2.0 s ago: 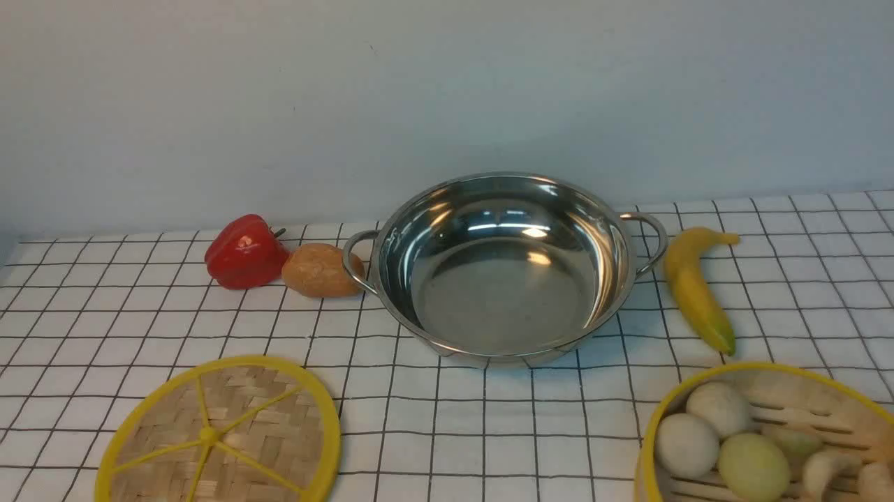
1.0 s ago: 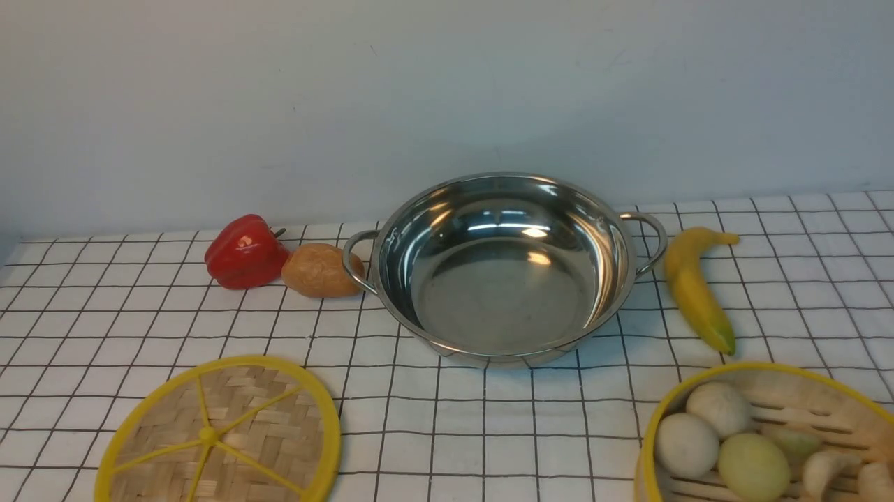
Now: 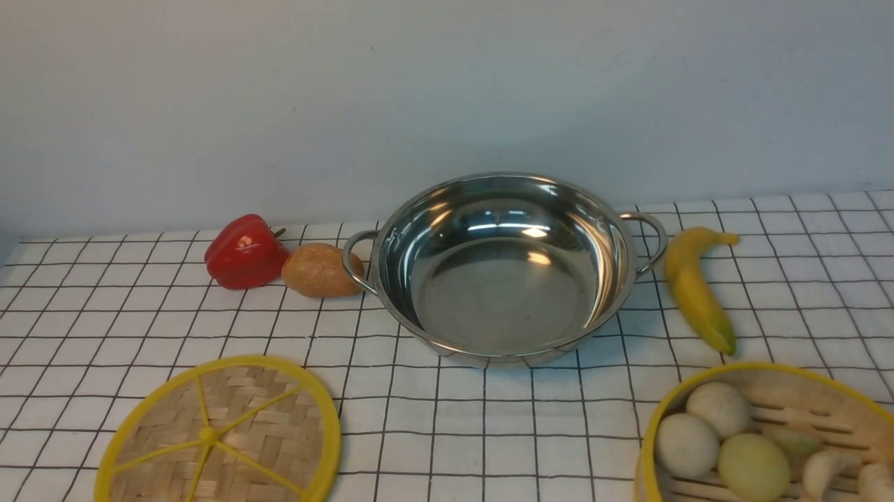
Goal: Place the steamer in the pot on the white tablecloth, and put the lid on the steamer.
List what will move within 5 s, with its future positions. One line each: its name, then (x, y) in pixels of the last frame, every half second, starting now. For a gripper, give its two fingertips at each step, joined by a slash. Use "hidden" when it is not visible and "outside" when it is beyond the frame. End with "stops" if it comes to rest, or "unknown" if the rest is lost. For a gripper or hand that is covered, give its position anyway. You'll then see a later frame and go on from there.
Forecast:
bamboo steamer with buns and dumplings: (779, 474) (779, 474) (779, 474) (788, 468) (793, 414) (691, 285) (559, 230) (511, 224) (521, 251) (518, 272) (518, 272)
robot's right gripper: outside outside outside outside outside (760, 231)/(767, 230) (582, 151)/(588, 151) (596, 223)/(602, 222) (599, 219)/(605, 217) (565, 191)/(605, 173) outside

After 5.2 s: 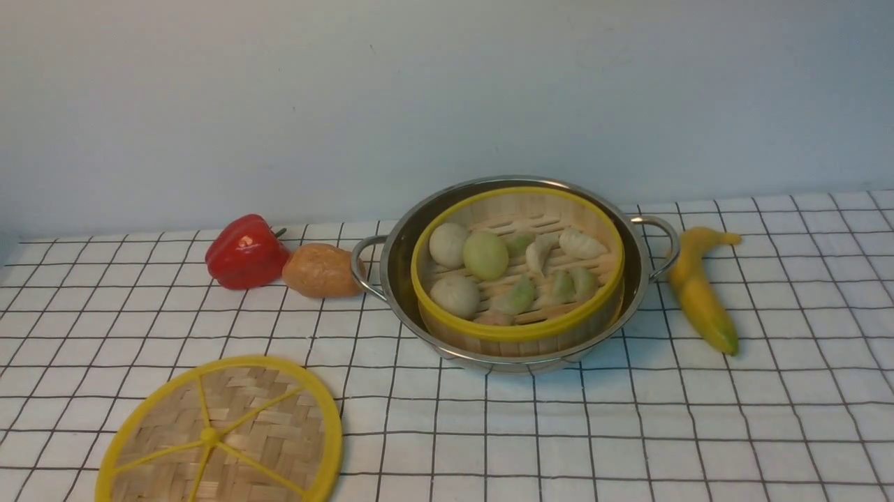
woven lid with yellow rim: (218, 449) (218, 449) (218, 449) (218, 449) (218, 449) (218, 449) (218, 449) (218, 449) (218, 449) (218, 449) (314, 328)
robot's left gripper: outside outside outside outside outside outside outside/(7, 403) outside/(36, 436) (172, 419)/(221, 439) (205, 430)/(235, 442) (198, 322)/(209, 326)

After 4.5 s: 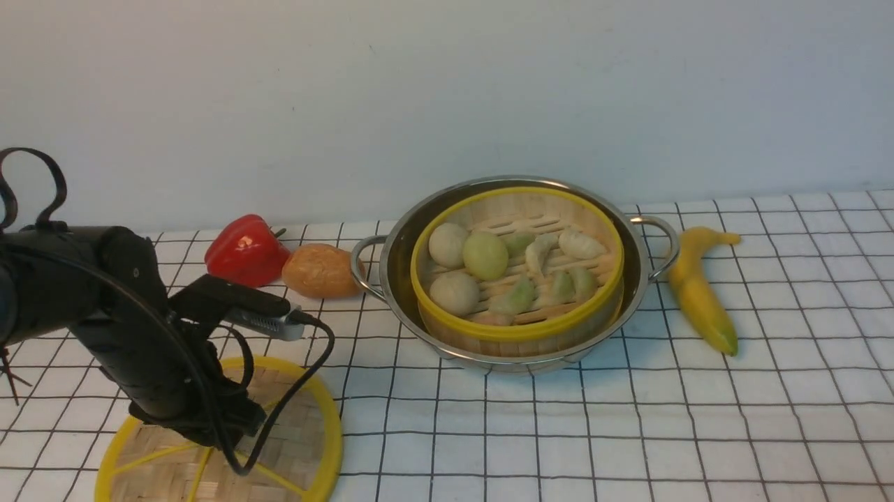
bamboo steamer with buns and dumplings: (518, 272) (518, 272) (518, 272) (518, 272) (518, 272) (518, 272) (517, 272) (505, 270) (497, 269) stops
woven lid with yellow rim: (218, 449) (314, 328) (411, 207) (490, 213) (503, 247) (514, 254) (517, 254) (504, 254) (494, 251) stops
steel pot with two handles: (514, 273) (514, 273) (514, 273) (514, 273) (514, 273) (514, 273) (512, 272) (499, 270) (490, 269) stops
robot's left gripper: (205, 430)/(235, 442) (198, 322)/(209, 326) (347, 140)/(356, 146) (479, 180)/(485, 188) (503, 219)/(508, 227) (517, 213)/(521, 221) (518, 213)/(523, 221) (498, 207)/(505, 215) (489, 207)/(496, 214) (487, 205)/(494, 211) (463, 187)/(507, 225)

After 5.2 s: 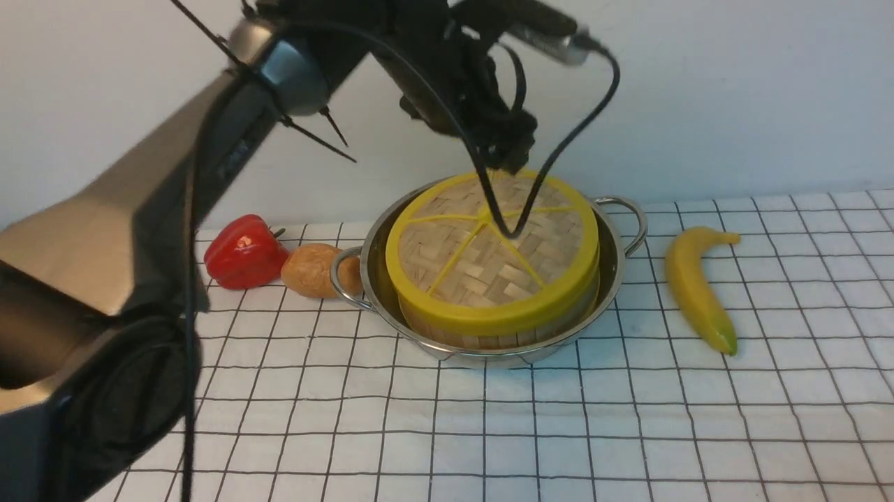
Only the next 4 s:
robot's left gripper: (463, 122)/(514, 157) outside outside (181, 354)/(206, 368) outside outside outside outside outside

